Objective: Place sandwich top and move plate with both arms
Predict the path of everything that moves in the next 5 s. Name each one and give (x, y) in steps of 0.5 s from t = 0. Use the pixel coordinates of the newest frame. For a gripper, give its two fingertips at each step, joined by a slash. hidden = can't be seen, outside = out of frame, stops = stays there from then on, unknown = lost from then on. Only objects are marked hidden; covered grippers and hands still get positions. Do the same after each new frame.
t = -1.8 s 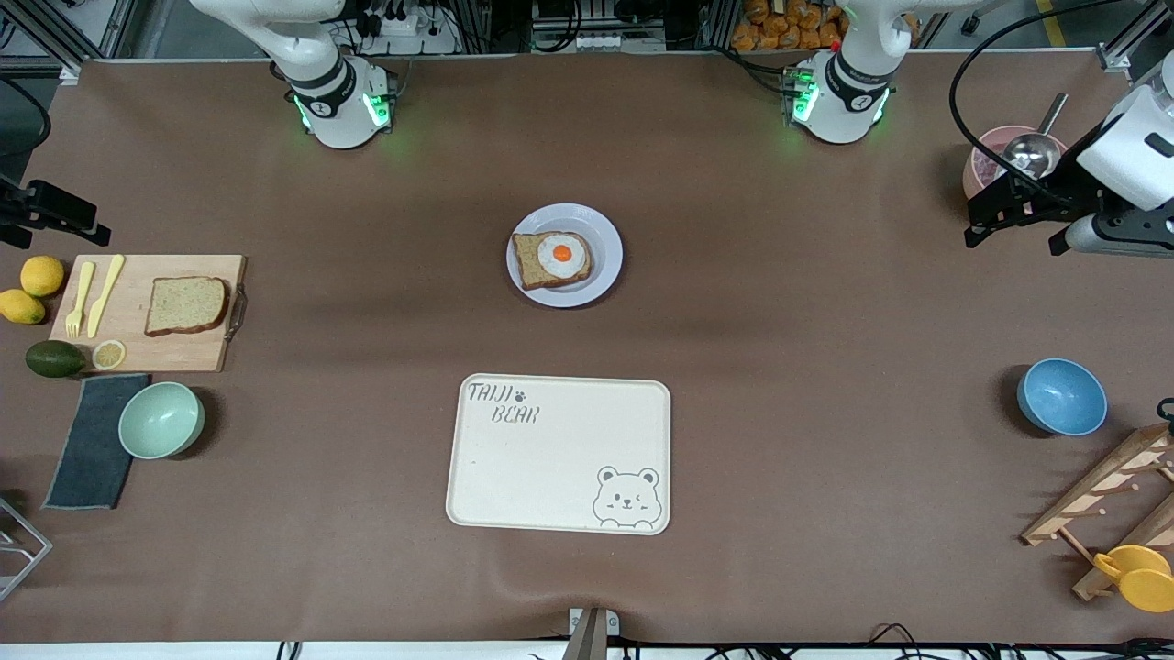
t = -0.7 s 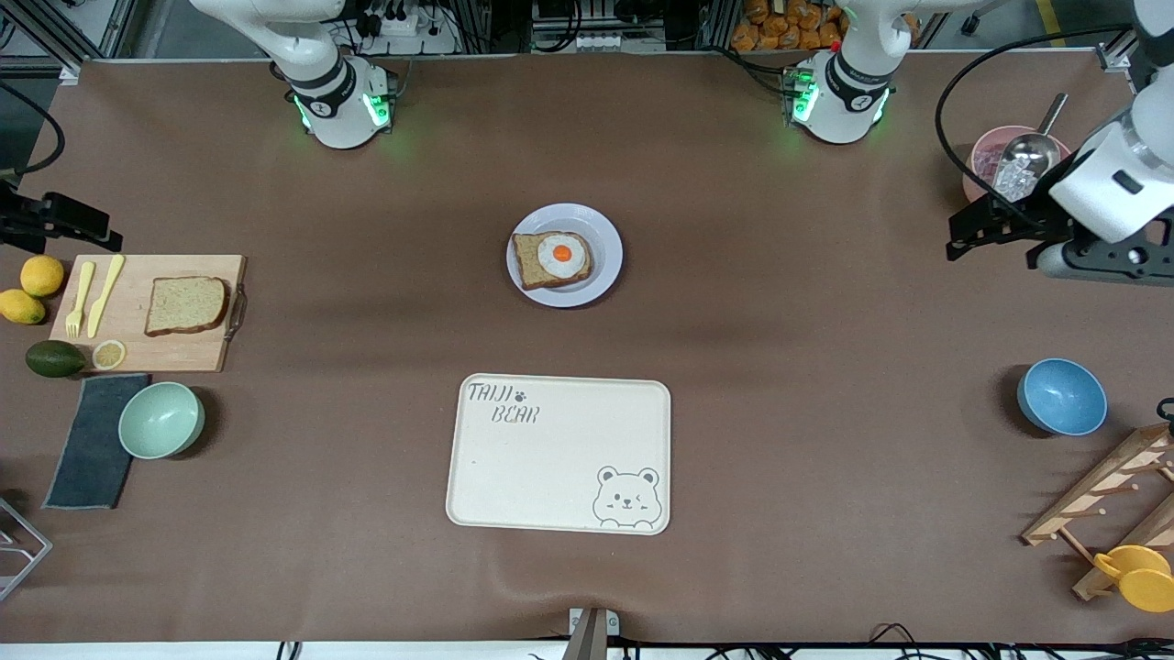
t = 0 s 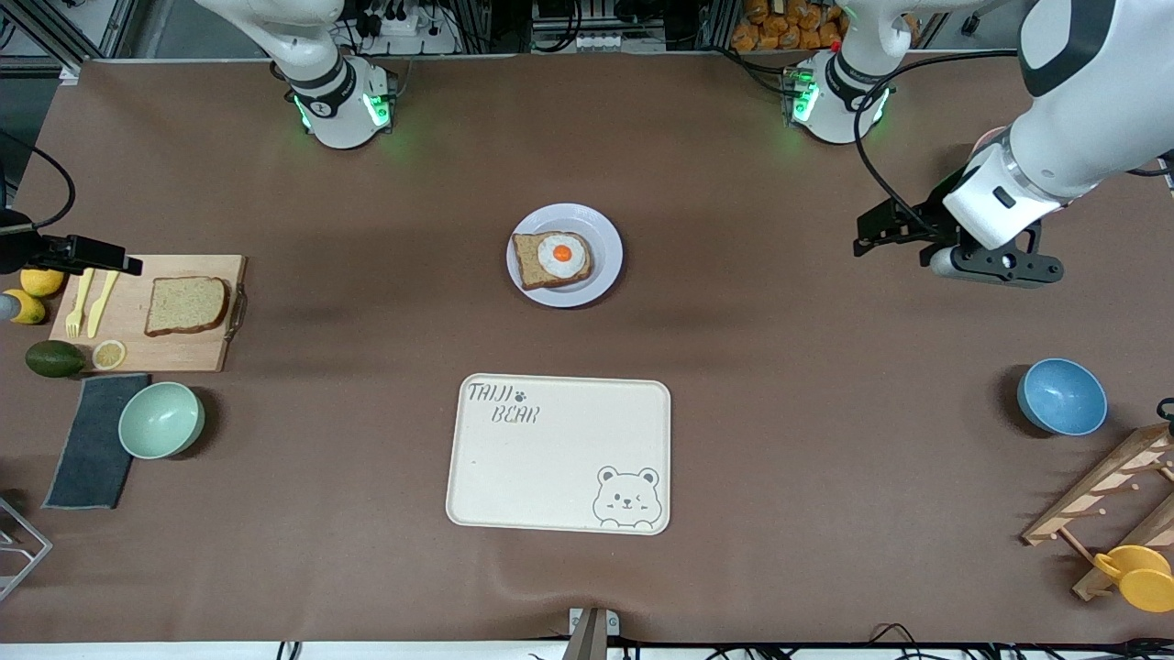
plain bread slice: (187, 304) (187, 304) (187, 304) (187, 304) (187, 304) (187, 304) (187, 304) (186, 307) (186, 310) (198, 310) (251, 310)
robot's left gripper: (859, 252)/(920, 261) (841, 249)/(896, 257) (865, 262)/(920, 263) (870, 259)/(924, 255) (864, 256)/(919, 253) (860, 269)/(919, 268) (829, 259)/(889, 258) (821, 264)/(879, 266) (776, 272)/(830, 277) (744, 260)/(792, 268) (742, 248)/(781, 265)
robot's right gripper: (86, 269)/(139, 268) (105, 280)/(145, 277) (128, 305)/(159, 295) (137, 322)/(166, 307) (130, 319)/(156, 306) (130, 317)/(152, 307) (148, 316)/(161, 310) (155, 314)/(157, 313) (145, 317)/(147, 316) (160, 318)/(162, 317) (210, 320)/(212, 319)

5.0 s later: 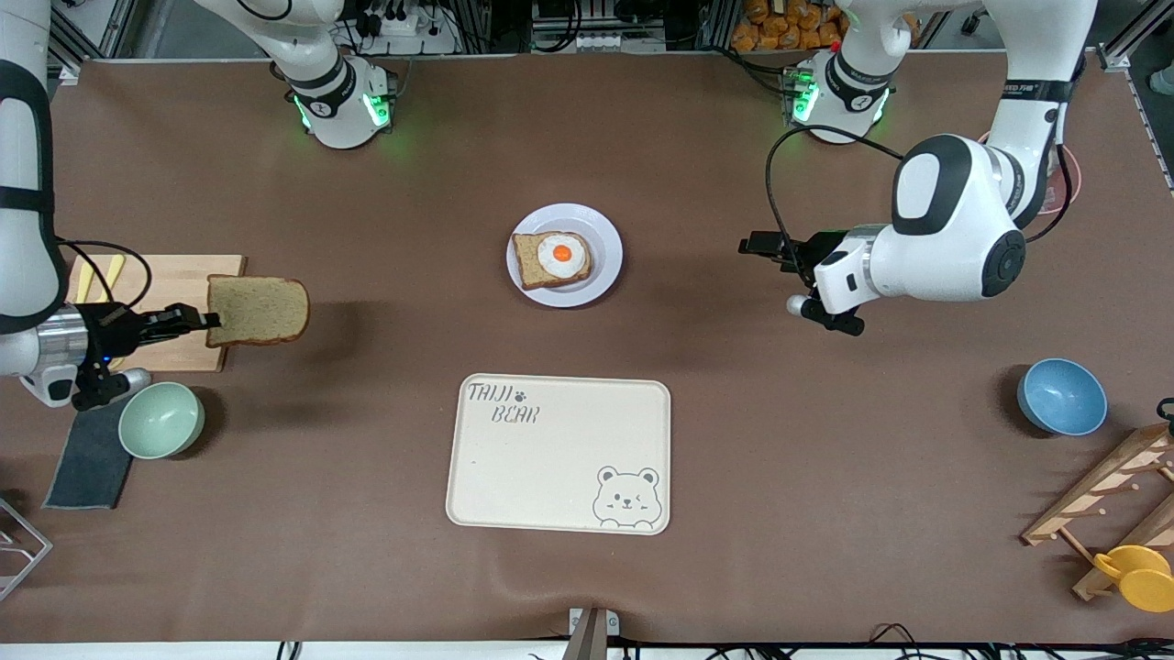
plain bread slice: (257, 310) (340, 310) (444, 308) (520, 273) (552, 251) (555, 249) stops
robot's left gripper: (741, 248)/(780, 264) (730, 241)/(765, 260) (712, 248)/(743, 262) (685, 253)/(717, 265) (682, 255)/(711, 265) (682, 253)/(710, 266) (671, 251)/(699, 265) (630, 253)/(657, 261) (637, 246)/(660, 264) (626, 248)/(648, 268) (606, 250)/(628, 269)
robot's right gripper: (215, 320)/(217, 319) (296, 317)/(299, 316) (406, 314)/(408, 313) (486, 278)/(488, 277) (519, 253)/(522, 252) (527, 246)/(530, 246) (513, 254)/(540, 247) (479, 281)/(508, 277) (388, 330)/(426, 332) (255, 355)/(306, 353) (132, 334)/(188, 328)

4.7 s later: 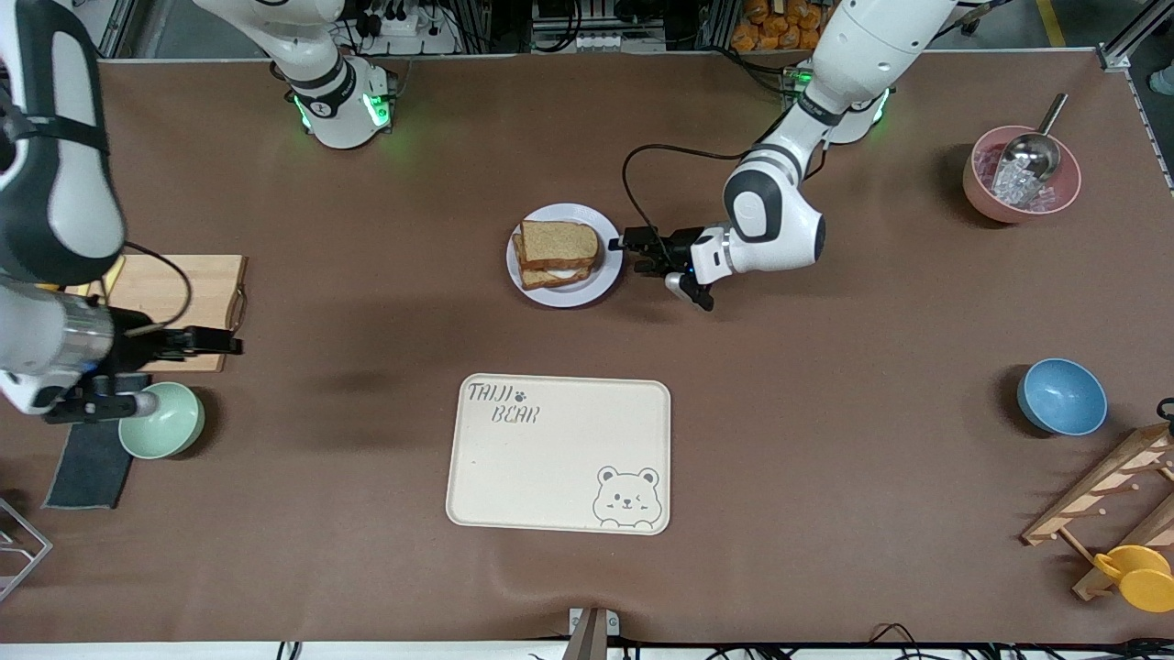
plain bread slice: (560, 246) (560, 246) (560, 246) (560, 246) (569, 242) (564, 247) (552, 268) (538, 292) (539, 344) (551, 388) (559, 424)
round white plate: (563, 255) (563, 255) (563, 255) (563, 255) (563, 255) (563, 261) (555, 281) (545, 303) (550, 355) (564, 397) (574, 431)
bread slice with egg topping: (552, 260) (552, 260) (552, 260) (552, 260) (552, 260) (551, 270) (540, 294) (529, 319) (534, 377) (547, 420) (558, 455)
fried egg: (561, 255) (561, 255) (561, 255) (561, 255) (561, 255) (560, 263) (552, 284) (543, 307) (550, 359) (563, 401) (572, 436)
robot's left gripper: (610, 246)/(633, 266) (603, 253)/(624, 272) (595, 251)/(617, 269) (592, 250)/(612, 265) (598, 259)/(601, 262) (600, 264)/(602, 266) (598, 275)/(600, 276) (586, 298)/(588, 299) (590, 339)/(591, 340) (609, 388)/(611, 388) (607, 409)/(609, 409)
robot's right gripper: (187, 354)/(240, 347) (95, 301)/(157, 294) (71, 267)/(137, 265) stops

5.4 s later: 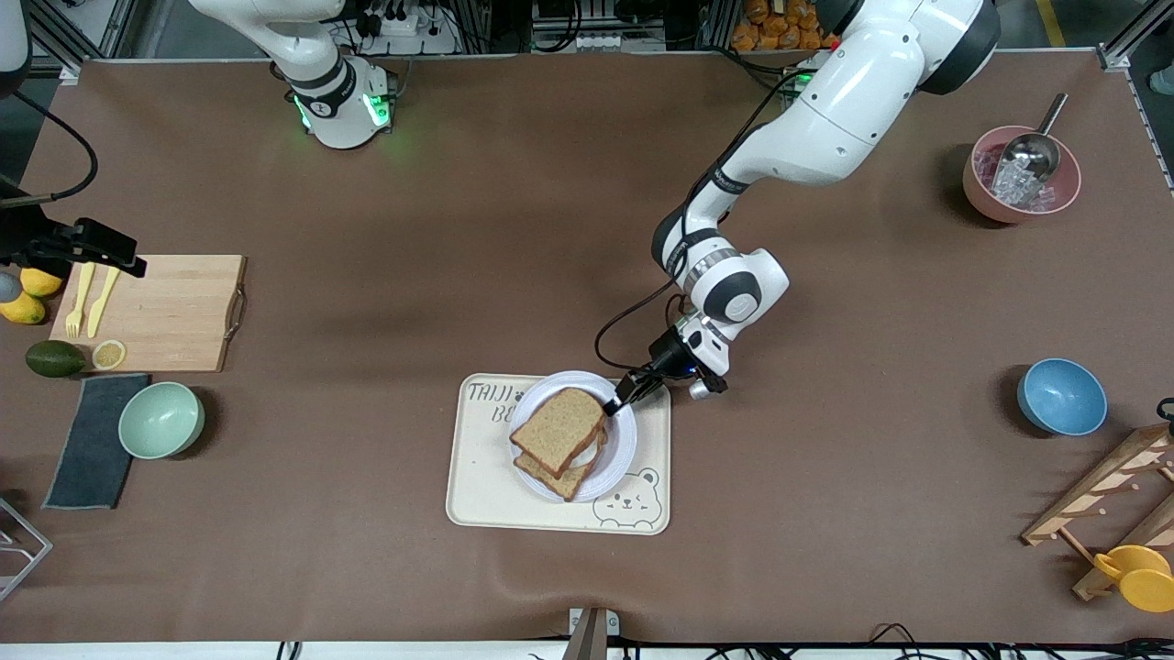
robot's left gripper: (606, 413)/(609, 412) (622, 417)/(644, 414) (654, 420)/(685, 413) (707, 439)/(746, 433) (762, 464)/(804, 459) (810, 477)/(856, 480) (820, 460)/(866, 470) (834, 445)/(880, 458) (861, 425)/(908, 437) (895, 386)/(949, 395) (948, 310)/(1012, 314)

